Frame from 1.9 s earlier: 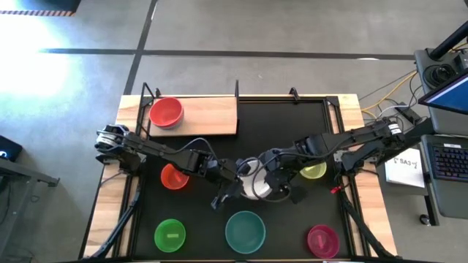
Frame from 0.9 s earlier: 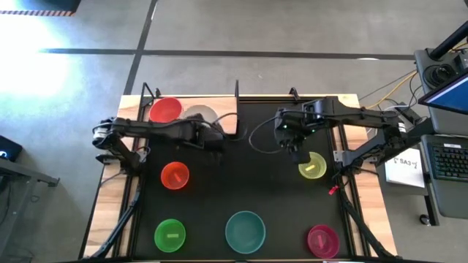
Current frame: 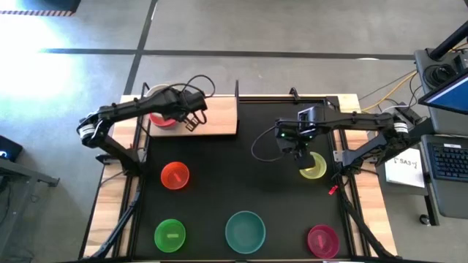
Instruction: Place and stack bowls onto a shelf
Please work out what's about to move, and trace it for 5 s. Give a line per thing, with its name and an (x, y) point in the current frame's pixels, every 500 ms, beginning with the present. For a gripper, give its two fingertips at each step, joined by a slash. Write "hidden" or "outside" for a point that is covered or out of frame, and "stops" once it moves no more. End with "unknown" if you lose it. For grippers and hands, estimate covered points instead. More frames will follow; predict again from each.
teal bowl: (245, 232) (245, 232) (245, 232) (245, 232) (245, 232) (245, 232) (245, 232) (249, 230) (253, 226) (256, 216) (260, 198)
left gripper: (167, 108)/(167, 111) (169, 113)/(168, 116) (168, 110)/(171, 119) (175, 113)/(178, 126) (190, 125)/(190, 141) (199, 142)/(194, 159) (199, 148)/(193, 165) (199, 149)/(193, 166) (200, 149)/(193, 166) (204, 152)/(197, 169) (215, 163)/(207, 181)
right gripper: (287, 150)/(303, 151) (287, 151)/(303, 152) (287, 152)/(303, 153) (282, 158)/(298, 161) (273, 178)/(286, 185) (260, 207)/(272, 214) (256, 217)/(267, 223) (259, 220)/(264, 222) (261, 216)/(264, 217) (263, 204)/(266, 204) (267, 186)/(269, 186)

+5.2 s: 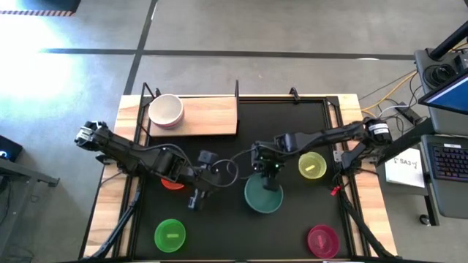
teal bowl: (263, 193) (260, 186) (261, 185) (258, 182) (256, 182) (254, 181) (253, 180) (251, 180) (239, 166) (204, 117) (162, 94)
left gripper: (222, 171)/(213, 188) (236, 175)/(227, 193) (244, 175)/(236, 193) (248, 174)/(241, 192) (248, 175)/(242, 190) (245, 182)/(242, 185) (243, 181)/(240, 185) (241, 181)/(238, 185) (231, 169)/(228, 172) (200, 123)/(197, 126) (165, 102)/(164, 104)
right gripper: (269, 180)/(272, 180) (267, 173)/(270, 173) (267, 172)/(270, 172) (264, 170)/(267, 170) (262, 170)/(265, 170) (261, 169)/(265, 168) (259, 169)/(266, 167) (256, 169)/(269, 165) (259, 153)/(274, 154) (266, 142)/(282, 145) (271, 143)/(287, 145)

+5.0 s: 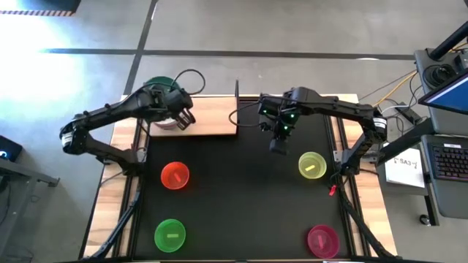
teal bowl: (162, 94) (163, 102) (165, 106) (166, 110) stops
small yellow bowl: (312, 165) (312, 165) (312, 165) (312, 165) (312, 165) (312, 165) (311, 165) (306, 171) (283, 198) (266, 209) (260, 207)
left gripper: (165, 102)/(164, 104) (166, 109)/(165, 112) (165, 108)/(166, 117) (164, 107)/(166, 121) (174, 115)/(174, 130) (186, 128)/(184, 144) (189, 130)/(186, 146) (198, 138)/(194, 153) (226, 166)/(221, 177) (229, 180)/(225, 189) (236, 183)/(232, 195)
right gripper: (271, 143)/(287, 145) (273, 145)/(288, 147) (275, 145)/(290, 147) (276, 145)/(292, 147) (288, 159)/(303, 162) (299, 172)/(308, 180) (302, 173)/(307, 178) (302, 179)/(304, 181) (292, 200)/(294, 202) (279, 212)/(281, 214) (273, 210)/(275, 212)

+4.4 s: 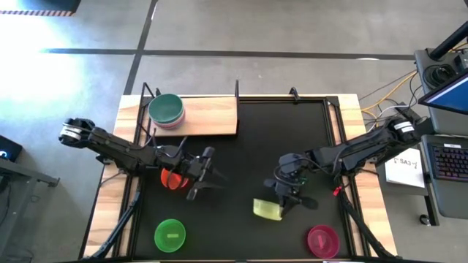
small yellow bowl: (268, 209) (262, 207) (255, 206) (249, 205) (248, 198) (246, 190) (242, 180) (230, 158) (219, 136) (210, 117) (209, 114)
left gripper: (228, 180)/(224, 188) (235, 182)/(230, 194) (241, 185)/(237, 199) (248, 188)/(244, 205) (245, 188)/(242, 201) (243, 189)/(240, 196) (239, 185)/(237, 189) (230, 163)/(228, 167) (221, 142)/(219, 145) (213, 124)/(212, 127) (211, 121)/(210, 124)
right gripper: (280, 212)/(282, 214) (274, 210)/(276, 213) (268, 209)/(271, 211) (262, 207)/(265, 210) (264, 197)/(271, 200) (267, 186)/(278, 190) (270, 175)/(285, 180) (274, 164)/(289, 168) (279, 153)/(294, 156) (283, 144)/(298, 146) (286, 146)/(301, 148)

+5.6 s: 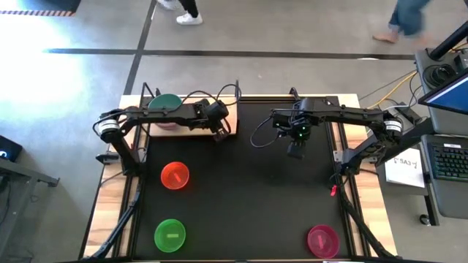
small orange bowl: (175, 175) (175, 175) (175, 175) (175, 175) (175, 175) (185, 171) (200, 160) (206, 126) (206, 106) (207, 108) (207, 111)
left gripper: (208, 115)/(209, 126) (214, 132)/(212, 145) (206, 146)/(206, 159) (196, 161)/(198, 171) (185, 175)/(190, 183) (191, 178)/(193, 181) (204, 168)/(205, 171) (209, 134)/(210, 137) (211, 114)/(211, 117) (211, 116)/(211, 119) (211, 118)/(211, 121)
right gripper: (287, 148)/(303, 150) (288, 150)/(303, 152) (290, 152)/(305, 154) (292, 155)/(307, 157) (294, 158)/(310, 160) (293, 164)/(308, 167) stops

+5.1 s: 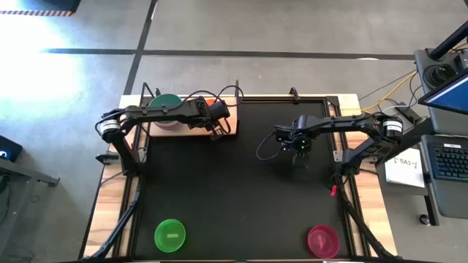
small magenta bowl: (322, 241) (322, 241) (322, 241) (322, 241) (322, 241) (322, 241) (322, 241) (322, 241) hidden (313, 231) (299, 233)
left gripper: (211, 118)/(211, 121) (210, 118)/(211, 121) (209, 117)/(210, 121) (207, 113)/(212, 123) (211, 126)/(215, 138) (217, 162)/(214, 176) (220, 183)/(214, 198) (222, 189)/(214, 203) (222, 189)/(214, 204) (226, 193)/(217, 208) (242, 208)/(230, 226)
right gripper: (293, 164)/(308, 168) (293, 164)/(308, 168) (293, 164)/(308, 168) (294, 164)/(309, 168) (292, 173)/(307, 177) (286, 192)/(299, 199) (294, 216)/(306, 225) (306, 235)/(319, 244) (310, 240)/(320, 246) (310, 243)/(313, 245) (300, 243)/(303, 245)

